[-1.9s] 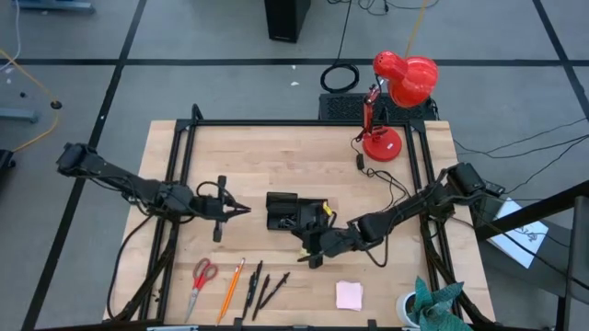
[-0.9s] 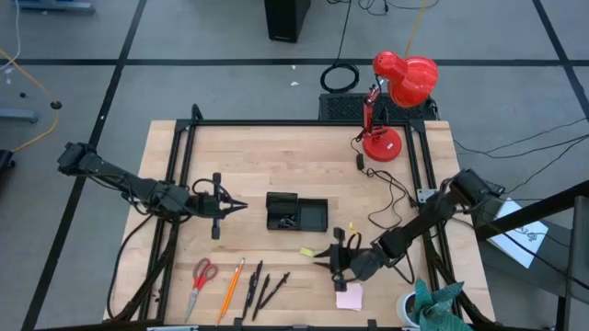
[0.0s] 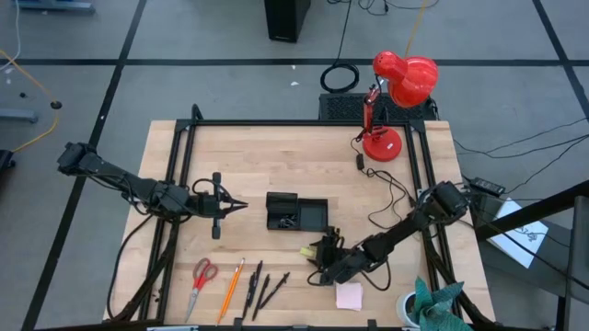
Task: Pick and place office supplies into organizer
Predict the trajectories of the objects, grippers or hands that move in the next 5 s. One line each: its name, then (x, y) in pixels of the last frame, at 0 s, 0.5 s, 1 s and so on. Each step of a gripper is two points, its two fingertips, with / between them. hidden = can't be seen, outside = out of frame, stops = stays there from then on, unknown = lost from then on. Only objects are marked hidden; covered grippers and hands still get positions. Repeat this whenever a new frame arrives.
yellow eraser: (307, 252) (307, 252) (306, 252) (298, 245) (289, 239) (283, 229) (282, 220) stops
robot's right gripper: (308, 259)/(310, 246) (311, 259)/(313, 249) (311, 258)/(311, 255) (307, 259)/(307, 255) (292, 246)/(292, 243) (283, 231)/(284, 228) (283, 218)/(283, 215) (284, 220)/(285, 217) (284, 222)/(284, 218) (283, 224)/(284, 216) (285, 231)/(284, 225)

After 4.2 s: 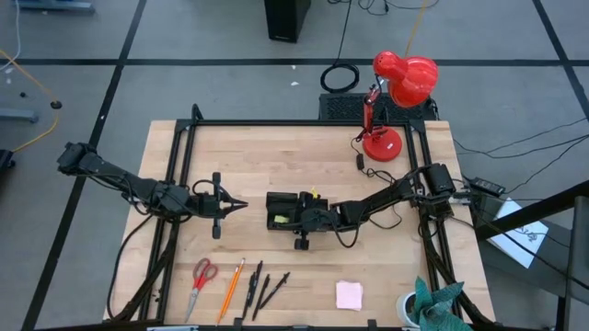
robot's left gripper: (248, 203)/(248, 205) (248, 203)/(248, 205) (248, 203)/(248, 205) (249, 202)/(249, 204) (261, 203)/(261, 205) (261, 230)/(261, 232) (259, 269)/(260, 270) (249, 265)/(250, 266) (243, 267)/(244, 268) (243, 259)/(248, 266) (243, 259)/(249, 265)
robot's right gripper: (284, 223)/(284, 218) (283, 224)/(284, 217) (290, 228)/(290, 227) (325, 205)/(325, 205) (349, 190)/(349, 190) stops

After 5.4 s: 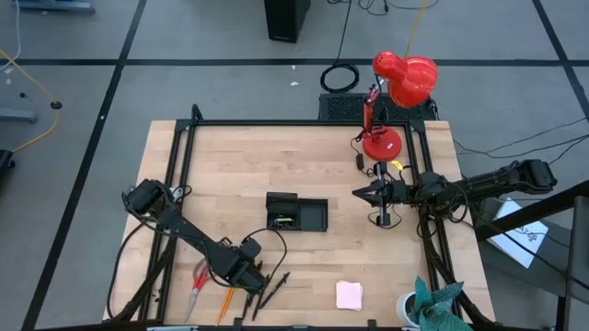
orange pencil: (227, 295) (227, 295) (212, 285) (212, 285) (212, 285) (212, 285) (212, 285) (211, 284) (210, 283) (212, 278) (226, 263)
orange pencil: (234, 287) (234, 287) (224, 279) (223, 279) (222, 278) (222, 278) (222, 278) (221, 278) (217, 278) (211, 279) (210, 279)
robot's left gripper: (242, 259)/(248, 266) (245, 258)/(248, 262) (252, 249)/(253, 251) (253, 242)/(256, 245) (250, 244)/(255, 250) (246, 251)/(251, 258) (243, 250)/(248, 257) (244, 250)/(249, 257) (249, 253)/(249, 254) (256, 247)/(257, 248) (265, 245)/(266, 247)

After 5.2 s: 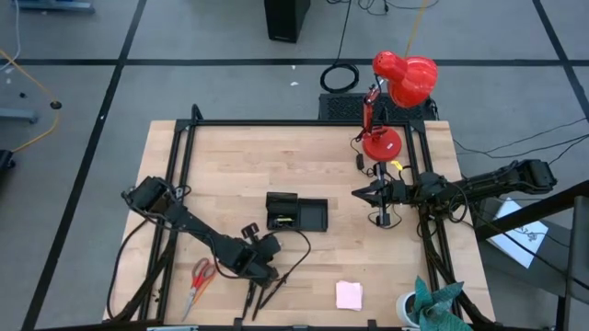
orange pencil: hidden (276, 246) (291, 211) (291, 196) (291, 192) (292, 197) (290, 195) (287, 194) (285, 196) (281, 198) (280, 199)
robot's left gripper: (274, 247)/(274, 248) (301, 238)/(301, 239) (305, 206)/(306, 208) (310, 188)/(310, 190) (304, 188)/(304, 190) (305, 193)/(305, 195) (303, 191)/(304, 193) (299, 191)/(299, 193) (294, 193)/(295, 195) stops

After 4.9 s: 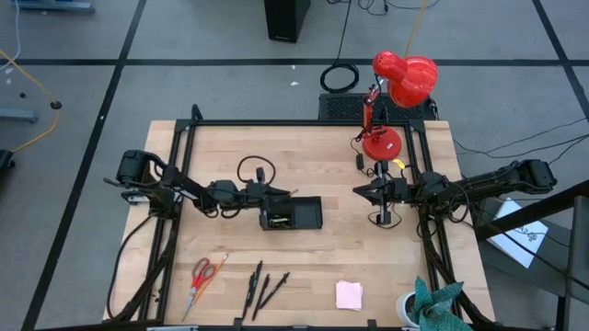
robot's left gripper: (291, 193)/(291, 195) (292, 195)/(292, 196) (293, 195)/(293, 196) (293, 195)/(293, 197) (293, 195)/(293, 199) (291, 194)/(292, 201) (261, 196)/(263, 204) (234, 242)/(237, 249) (226, 253)/(229, 259) (223, 255)/(226, 261) (233, 252)/(234, 253)

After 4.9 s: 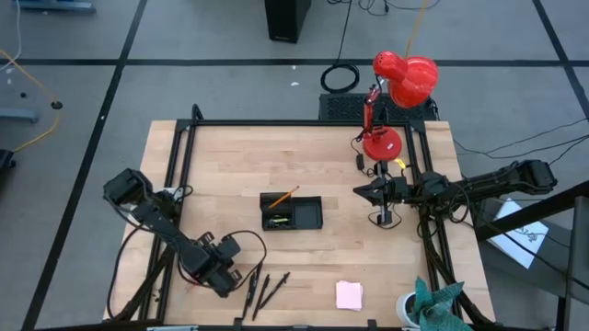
orange pencil: hidden hidden (224, 259) (224, 259) (224, 259) hidden hidden hidden (304, 272) (320, 269) (329, 269)
robot's left gripper: (230, 254)/(231, 256) (240, 241)/(241, 242) (241, 234)/(245, 238) (236, 241)/(241, 247) (231, 239)/(236, 246) (238, 242)/(238, 242) (245, 238)/(245, 238) (251, 225)/(252, 226) (266, 216)/(266, 217) (270, 218)/(270, 219) (255, 222)/(255, 222)

